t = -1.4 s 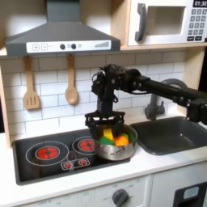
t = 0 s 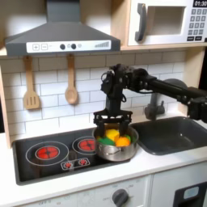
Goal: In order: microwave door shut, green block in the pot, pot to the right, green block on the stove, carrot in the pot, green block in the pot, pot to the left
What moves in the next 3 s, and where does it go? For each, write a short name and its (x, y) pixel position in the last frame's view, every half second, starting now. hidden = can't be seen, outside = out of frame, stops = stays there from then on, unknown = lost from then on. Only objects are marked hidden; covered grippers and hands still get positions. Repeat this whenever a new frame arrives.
silver pot with toy food: (116, 143) (114, 143) (109, 142) (100, 141) (90, 141) (84, 142) (74, 143)
gripper: (111, 132) (106, 135) (100, 133) (91, 132) (81, 138) (75, 139) (67, 141)

